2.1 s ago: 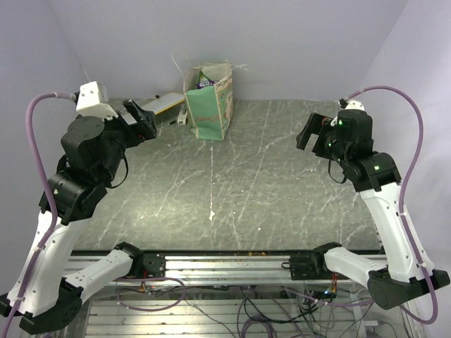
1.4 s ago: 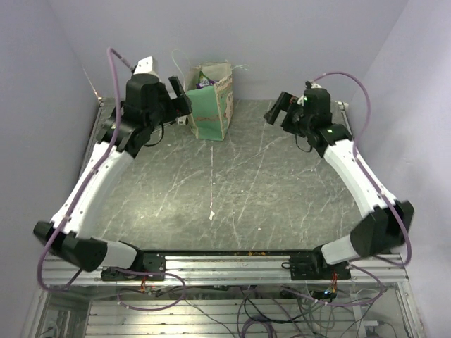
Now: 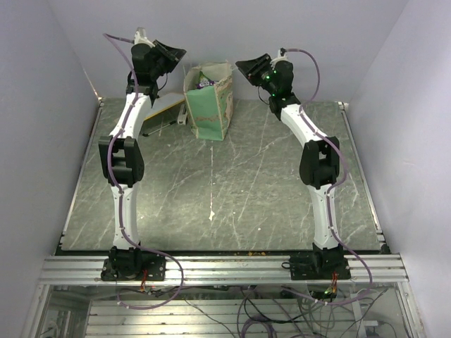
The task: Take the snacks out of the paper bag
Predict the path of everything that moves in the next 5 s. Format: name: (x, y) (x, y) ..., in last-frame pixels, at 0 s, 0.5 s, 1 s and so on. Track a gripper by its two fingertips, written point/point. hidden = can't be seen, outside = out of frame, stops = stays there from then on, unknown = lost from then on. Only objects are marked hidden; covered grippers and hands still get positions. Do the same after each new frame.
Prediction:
green patterned paper bag: (209, 101) (205, 123) (200, 148) (183, 168) (186, 169) (183, 159) (179, 147) (188, 156) (193, 163) stops
purple candy packet: (205, 87) (203, 109) (201, 135) (187, 157) (191, 159) (191, 155) (192, 152) (204, 165) (211, 172) stops
green candy packet: (204, 80) (203, 101) (202, 125) (186, 146) (187, 147) (184, 141) (182, 137) (195, 148) (207, 155) (212, 157) (212, 157)
yellow-green candy packet: hidden hidden hidden hidden hidden hidden (174, 133) (184, 140) hidden hidden hidden
red snack packet: hidden hidden hidden (210, 158) (212, 157) (209, 152) (205, 150) (212, 159) (219, 165) stops
robot's left gripper: (186, 55)/(189, 51) (202, 59)/(203, 58) (203, 84)/(204, 82) (167, 112)/(169, 111) (165, 123)/(166, 122) (158, 95)/(160, 93) (169, 97)/(170, 95) (208, 118)/(210, 117) (207, 123)/(208, 121) (204, 129)/(206, 128) (202, 128)/(204, 126)
robot's right gripper: (238, 64)/(240, 68) (256, 73)/(256, 73) (259, 93)/(260, 93) (218, 140)/(219, 140) (229, 143)/(230, 144) (210, 137)/(211, 138) (214, 159)/(215, 159) (232, 173)/(233, 172) (240, 176)/(247, 175) (238, 176)/(251, 170) (221, 167)/(234, 167)

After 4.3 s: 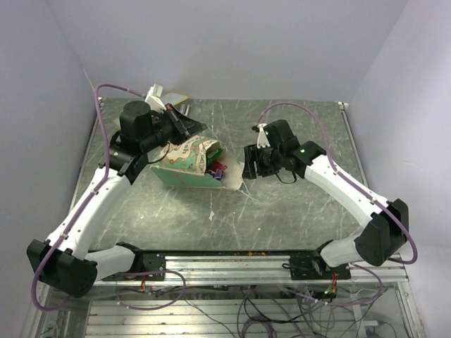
green patterned paper bag: (195, 164) (195, 165) (195, 165) (194, 164) (192, 162) (188, 157) (190, 157) (193, 158) stops
purple candy packet: (214, 173) (214, 174) (213, 174) (213, 173) (212, 169) (211, 161) (214, 138) (251, 122) (292, 124) (303, 134) (305, 147)
green candy packet: (211, 157) (212, 157) (211, 156) (211, 156) (208, 154) (196, 147) (196, 151) (199, 155) (204, 158) (207, 161) (208, 162)
yellow-green candy packet: hidden hidden hidden hidden hidden (183, 139) (188, 145) (191, 148) (197, 151) stops
red snack packet: (220, 167) (219, 167) (218, 167) (217, 166) hidden hidden (211, 164) (211, 165) (213, 168) stops
robot's left gripper: (206, 126)/(207, 125) (202, 129)/(203, 128) (202, 127)/(203, 125) (203, 124)/(204, 123) (195, 125)/(196, 123) (177, 116)/(178, 115) (181, 116)/(182, 115) (182, 117)/(183, 115) (184, 121)/(186, 119) (186, 126)/(188, 124) (186, 120)/(187, 118)
robot's right gripper: (243, 176)/(256, 173) (230, 166)/(242, 162) (214, 168)/(228, 170) (210, 178)/(220, 180) (216, 174)/(217, 174) (211, 156)/(212, 156) (217, 136)/(218, 135) (246, 115)/(248, 115) (297, 114)/(299, 114) (317, 125)/(318, 125) (294, 177)/(299, 180)

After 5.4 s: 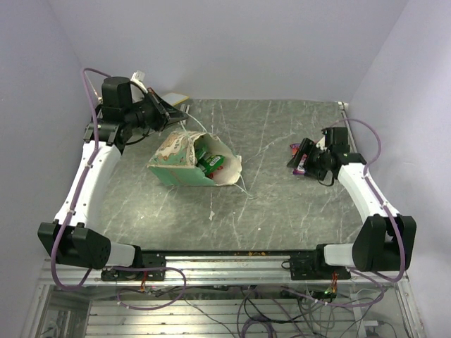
green candy packet: (209, 163) (209, 163) (209, 163) (209, 163) (206, 161) (204, 159) (206, 159) (228, 152) (261, 143) (282, 142) (302, 141)
yellow-green candy packet: (200, 154) (200, 154) (201, 154) (201, 154) (199, 153) (197, 153) (197, 157) (199, 161) (201, 162) (202, 163) (203, 165)
red snack packet: (215, 170) hidden hidden hidden hidden (214, 172) hidden (204, 170) stops
robot's left gripper: (187, 116)/(188, 114) (186, 125)/(187, 124) (186, 125)/(187, 123) (186, 122)/(187, 120) (186, 120)/(187, 118) (186, 118)/(187, 117) (183, 118)/(184, 116) (181, 117)/(182, 116) (180, 120)/(181, 118) (181, 120)/(183, 118) (184, 121)/(186, 119)
robot's right gripper: (288, 165)/(304, 174) (236, 166)/(249, 171) (215, 171)/(224, 178) (208, 175)/(217, 182) (202, 171)/(207, 175) (202, 166)/(203, 166) (203, 157)/(204, 158) (214, 143)/(215, 144) (275, 135)/(276, 136) (299, 139)/(300, 140) (302, 131)/(302, 132)

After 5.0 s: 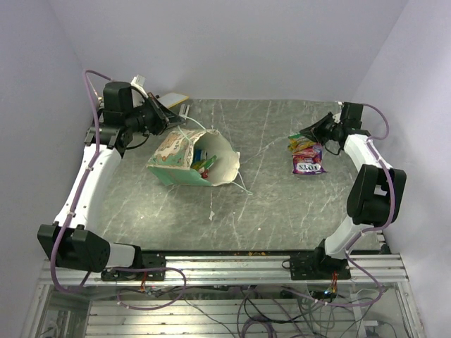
green candy packet: (302, 141) (304, 140) (307, 145) (308, 154) (308, 157) stops
yellow-green candy packet: (203, 165) (203, 165) (203, 165) (203, 165) (204, 166) (207, 168) (211, 170) (212, 172) (211, 172) (209, 169) (209, 168)
robot's left gripper: (184, 121)/(185, 119) (185, 117)/(186, 116) (185, 117)/(186, 115) (184, 116)/(185, 115) (184, 118)/(185, 116) (195, 134)/(196, 133) (199, 136)/(201, 135) stops
robot's right gripper: (301, 132)/(302, 132) (307, 127)/(307, 128) (311, 146)/(312, 147) (309, 166)/(309, 168) (311, 166)/(316, 175) (291, 161)/(301, 169) (231, 171)/(239, 179) (216, 178)/(225, 187) (212, 174)/(218, 182) (212, 171)/(213, 173) (213, 168)/(214, 170)

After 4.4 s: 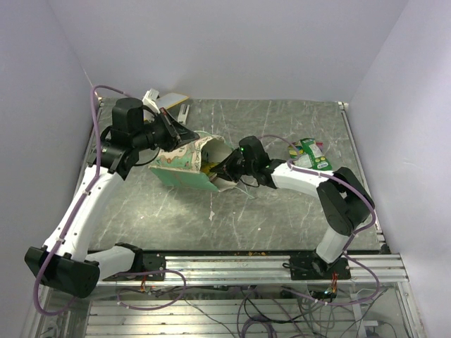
green patterned paper bag: (195, 163) (195, 162) (195, 161) (195, 162) (191, 157) (186, 151) (183, 148) (180, 146) (180, 146) (182, 147) (188, 153)
yellow-green candy packet: (209, 170) (209, 169) (216, 172) (233, 174) (258, 157) (285, 133) (306, 138) (308, 146) (307, 152) stops
teal candy packet: (204, 157) (203, 157) (202, 160) (203, 163) (197, 159) (188, 154) (185, 151) (182, 149) (182, 149) (184, 150) (190, 155)
robot's left gripper: (199, 137)/(200, 135) (199, 139)/(200, 137) (199, 138)/(200, 137) (201, 138)/(202, 136) (200, 135)/(202, 133) (198, 130)/(200, 129) (195, 123)/(197, 121) (197, 123)/(199, 122) (196, 123)/(198, 122) (194, 123)/(196, 122) (199, 134)/(201, 133)
robot's right gripper: (211, 171)/(213, 173) (212, 168)/(214, 170) (222, 168)/(223, 170) (240, 171)/(241, 172) (266, 141)/(268, 141) (291, 129)/(292, 130) (314, 130)/(315, 132) (319, 143)/(319, 144) (320, 162)/(321, 164) (316, 161)/(322, 174) (282, 170)/(293, 180)

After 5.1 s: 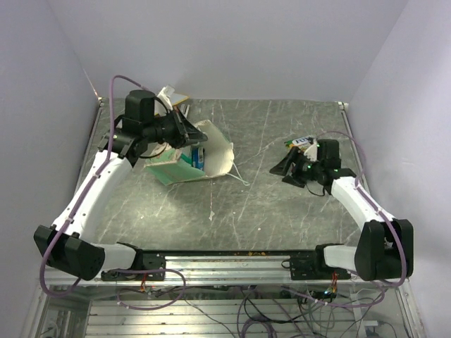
green patterned paper bag: (190, 155) (198, 163) (200, 164) (203, 172) (204, 177) (202, 177) (199, 177) (199, 177) (193, 164) (190, 155) (190, 153)
yellow-green candy packet: hidden hidden hidden hidden (230, 183) (226, 185) (223, 187) (223, 186) (212, 166) (205, 149) (212, 126)
teal candy packet: (193, 158) (201, 166) (201, 163) hidden (227, 198) (225, 200) (223, 202) (221, 201) (213, 179) (208, 165) (205, 160)
red snack packet: hidden (201, 175) (200, 176) hidden hidden hidden hidden hidden hidden hidden (190, 151)
robot's left gripper: (207, 138)/(208, 137) (216, 159)/(218, 158) (204, 169)/(206, 168) (230, 158)/(232, 157) (234, 160)/(236, 159) (222, 149)/(224, 148) (224, 142)/(226, 142) (225, 143)/(227, 142) (205, 121)/(206, 120) (173, 102)/(175, 100) (171, 105)/(173, 104)
robot's right gripper: (271, 171)/(282, 179) (237, 177)/(248, 178) (219, 192)/(227, 186) (227, 178)/(236, 170) (255, 178)/(262, 178) (234, 186)/(241, 188) (227, 195)/(233, 198) (216, 195)/(222, 198) (213, 178)/(215, 178) (206, 154)/(208, 154) (212, 127)/(214, 126)

